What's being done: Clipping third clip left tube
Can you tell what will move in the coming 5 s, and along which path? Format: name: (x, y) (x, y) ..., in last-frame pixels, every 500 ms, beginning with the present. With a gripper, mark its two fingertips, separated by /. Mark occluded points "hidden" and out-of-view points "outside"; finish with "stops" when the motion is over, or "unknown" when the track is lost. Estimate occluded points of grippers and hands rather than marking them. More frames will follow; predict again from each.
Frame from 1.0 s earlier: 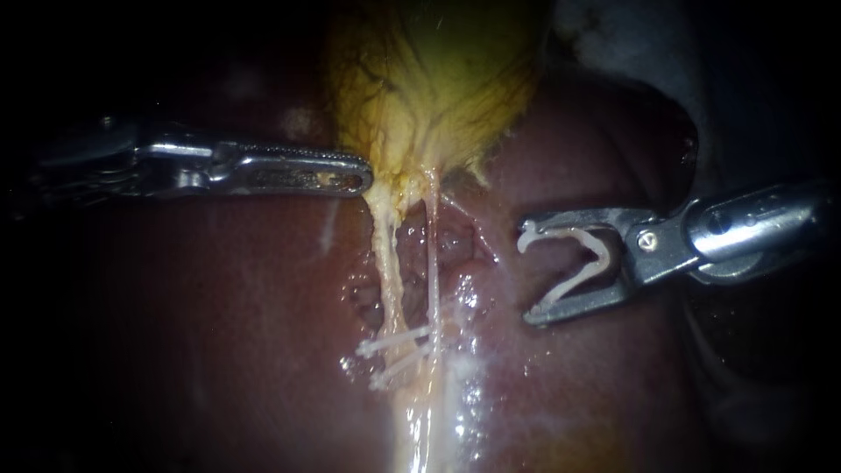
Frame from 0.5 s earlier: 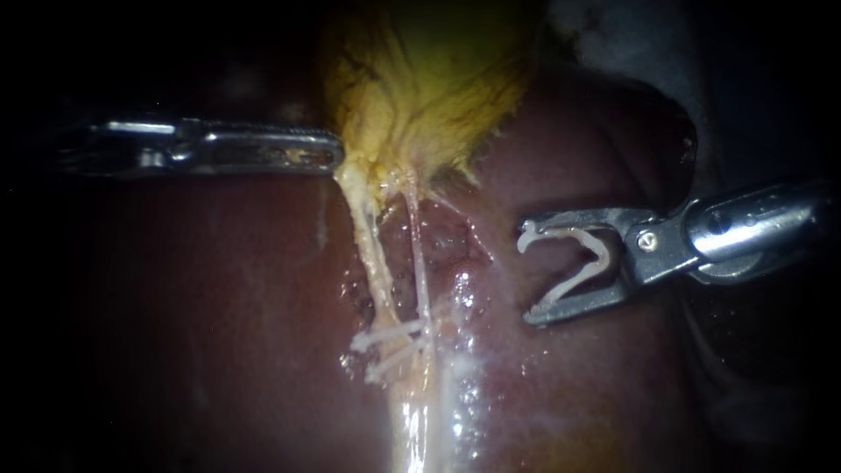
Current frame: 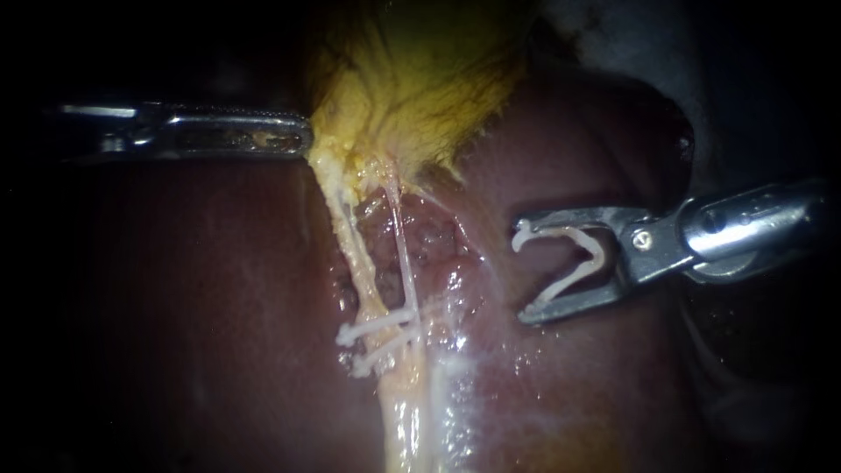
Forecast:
white surgical clip: (562, 265) (503, 271) (444, 276) (430, 285) (437, 282) (457, 273) (450, 280) (430, 292) (407, 285) (382, 291) (361, 299)
right gripper: (515, 223)/(519, 318) (461, 233)/(462, 322) (406, 244)/(406, 326) (397, 256)/(393, 331) (403, 255)/(400, 326) (421, 246)/(420, 317) (410, 256)/(413, 326) (390, 270)/(397, 338) (372, 264)/(374, 328) (348, 271)/(351, 330) (323, 282)/(333, 340)

